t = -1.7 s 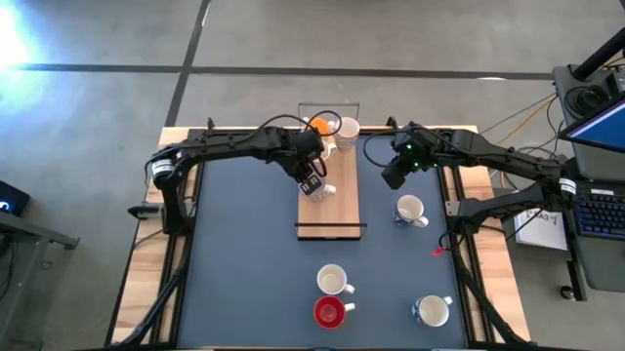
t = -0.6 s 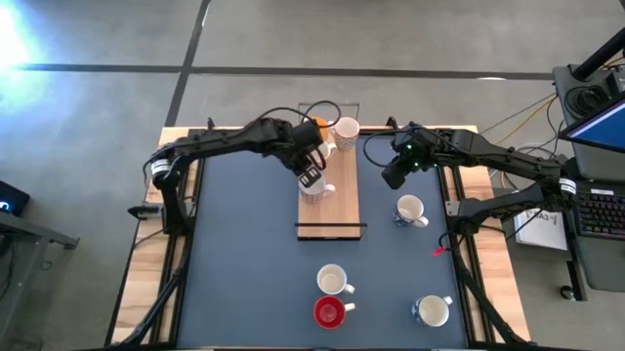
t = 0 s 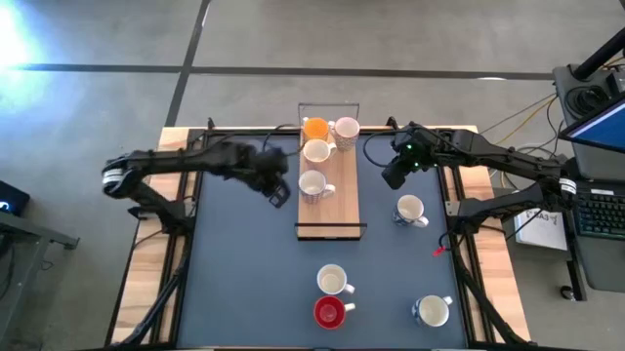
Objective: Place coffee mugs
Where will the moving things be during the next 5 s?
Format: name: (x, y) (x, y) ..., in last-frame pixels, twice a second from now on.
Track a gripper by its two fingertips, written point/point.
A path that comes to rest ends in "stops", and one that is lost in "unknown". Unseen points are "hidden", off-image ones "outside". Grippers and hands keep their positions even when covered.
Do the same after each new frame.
navy and white patterned mug: (409, 211) (409, 211) (409, 211) (409, 211) (409, 211) (409, 211) (409, 211) (406, 208) (388, 198) (374, 189) (364, 184)
robot's left gripper: (274, 186)/(275, 187) (267, 216)/(268, 218) (268, 220)/(268, 222) (266, 223)/(266, 225) stops
robot's right gripper: (390, 163)/(392, 161) (390, 163)/(392, 161) (387, 161)/(390, 159) (375, 154)/(378, 152) (403, 187)/(407, 185) (412, 192)/(416, 189) (412, 203)/(420, 198) (412, 203)/(412, 203) (398, 189)/(398, 189) (378, 179)/(378, 179) (367, 179)/(368, 178)

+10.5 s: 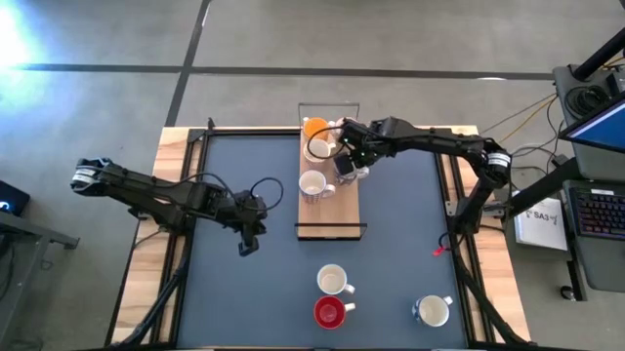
robot's left gripper: (265, 230)/(266, 232) (265, 231)/(266, 232) (265, 231)/(266, 232) (265, 230)/(266, 232) (265, 231)/(265, 233) (265, 231)/(265, 233) (264, 234)/(265, 235) (263, 235)/(263, 237) (259, 240)/(259, 242) (258, 244)/(258, 246) (269, 257)/(269, 258)
robot's right gripper: (357, 160)/(357, 160) (356, 149)/(356, 149) (358, 147)/(358, 147) (356, 148)/(358, 147) (356, 151)/(358, 150) (358, 150)/(360, 150) (360, 153)/(362, 152) (356, 161)/(358, 160) (370, 203)/(371, 201) (415, 258)/(417, 256) (420, 287)/(422, 280)

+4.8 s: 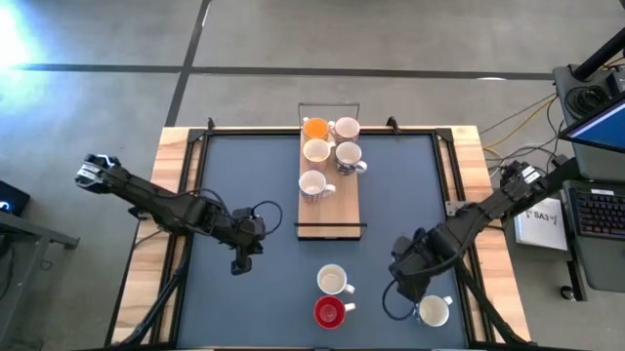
light blue patterned mug: (432, 310) (432, 310) (432, 310) (431, 301) (430, 293) (427, 279) (411, 246) (395, 218) (377, 205) (362, 195) (355, 198)
robot's left gripper: (262, 251)/(262, 252) (278, 269)/(278, 270) (284, 274)/(284, 276) (283, 277)/(283, 279) (277, 275)/(277, 276) (266, 265)/(266, 267) (256, 251)/(256, 253) (246, 243)/(247, 245) (244, 236)/(244, 238) stops
robot's right gripper: (418, 280)/(421, 275) (431, 297)/(431, 291) (430, 301)/(430, 296) (423, 305)/(423, 302) (426, 298)/(426, 298) (426, 272)/(426, 272) (413, 235)/(413, 234) (400, 207)/(400, 207) (386, 192)/(387, 192) (366, 185)/(366, 184) (358, 190)/(358, 190)

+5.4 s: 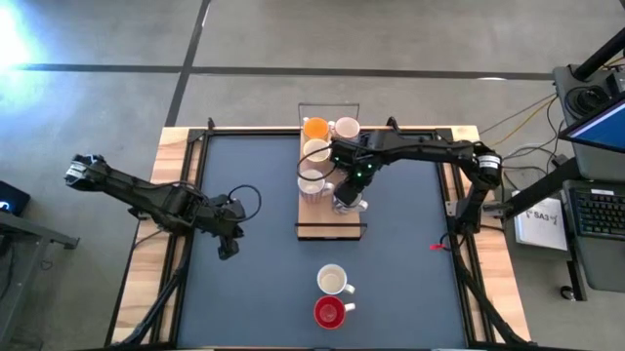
light blue patterned mug: (349, 200) (347, 195) (345, 190) stops
robot's right gripper: (352, 189)/(352, 189) (350, 184)/(350, 183) (349, 179)/(349, 178) (354, 182)/(354, 181) (355, 178)/(355, 177) (355, 177)/(355, 177) (354, 179)/(355, 179) (354, 179)/(355, 179) (353, 180)/(355, 178) (352, 179)/(354, 177) (349, 173)/(351, 170)

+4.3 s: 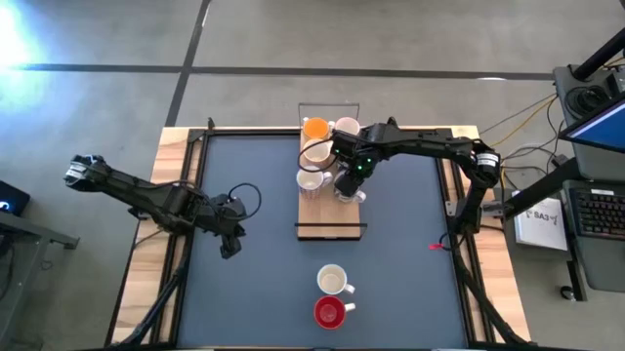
robot's left gripper: (245, 232)/(245, 234) (245, 232)/(245, 234) (244, 233)/(245, 234) (245, 233)/(245, 234) (244, 231)/(245, 233) (248, 233)/(249, 234) (255, 235)/(256, 236) (256, 240)/(257, 241) (254, 243)/(255, 245) stops
robot's right gripper: (353, 180)/(355, 177) (352, 177)/(354, 174) (348, 181)/(351, 178) (348, 195)/(350, 193) (353, 209)/(355, 207) (357, 243)/(359, 241) (354, 258)/(356, 255) (354, 275)/(356, 272) (347, 278)/(348, 278) (341, 273)/(345, 269) (340, 271)/(346, 266)

